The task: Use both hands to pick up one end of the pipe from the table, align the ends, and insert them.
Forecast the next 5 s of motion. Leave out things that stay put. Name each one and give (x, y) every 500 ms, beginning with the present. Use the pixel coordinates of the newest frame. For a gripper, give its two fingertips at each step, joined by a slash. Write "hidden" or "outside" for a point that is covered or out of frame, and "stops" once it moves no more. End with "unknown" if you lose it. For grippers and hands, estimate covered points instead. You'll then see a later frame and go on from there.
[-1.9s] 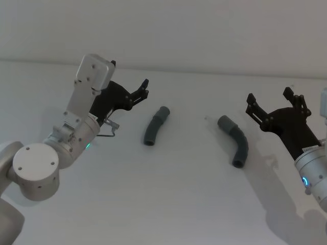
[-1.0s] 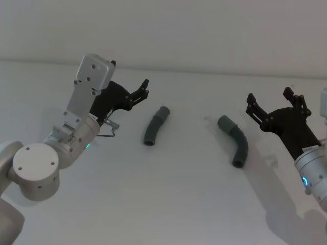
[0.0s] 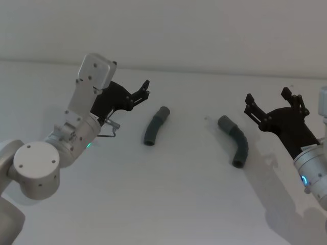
robot's left gripper: (116, 64)/(147, 83) (130, 67)/(159, 87) (144, 79)/(171, 97) (142, 94)/(170, 111) (140, 101)/(168, 118) (144, 106)/(171, 123) (142, 110)/(168, 126) (142, 111)/(168, 127) (144, 111)/(168, 126) (149, 114)/(163, 122) (151, 115)/(160, 121)
robot's right gripper: (248, 95)/(284, 88) (244, 96)/(278, 88) (242, 101)/(276, 93) (235, 116)/(267, 107) (227, 128)/(259, 119) (222, 135)/(253, 125) (220, 138)/(250, 129) (220, 138)/(250, 129) (222, 137)/(249, 129) (228, 135)/(243, 131) (233, 134)/(239, 132)

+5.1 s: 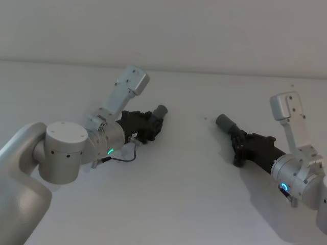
gray hose with white connector: (154, 121) (156, 107) (160, 87) (167, 72) (177, 60) (181, 56) (184, 55) stops
gray hose with wide socket: (236, 137) (241, 124) (249, 105) (252, 88) (253, 79) (262, 72) (276, 68) (276, 76) (266, 72) (261, 67) (258, 65)
robot's left gripper: (151, 115)/(160, 121) (152, 103)/(161, 110) (157, 82)/(165, 91) (167, 64)/(173, 77) (179, 53)/(181, 68) (187, 47)/(186, 63) stops
robot's right gripper: (233, 134)/(239, 132) (236, 122)/(242, 120) (244, 103)/(250, 99) (248, 87)/(254, 82) (250, 80)/(255, 73) (253, 77)/(258, 70) (274, 67)/(279, 60) (273, 78)/(278, 71) (262, 76)/(267, 68) (258, 69)/(263, 61) (255, 67)/(260, 59)

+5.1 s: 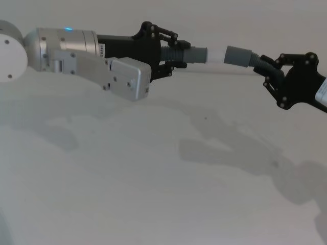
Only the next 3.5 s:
gray hose with wide socket: (258, 64) (258, 65) (259, 65) (262, 65) (263, 65) (256, 64) (250, 64) (246, 63)
robot's right gripper: (255, 68)/(260, 59) (255, 68)/(260, 60) (256, 69)/(260, 61) (259, 69)/(263, 60) (260, 68)/(265, 60) (255, 69)/(259, 61) (244, 68)/(247, 60) (239, 67)/(243, 59)

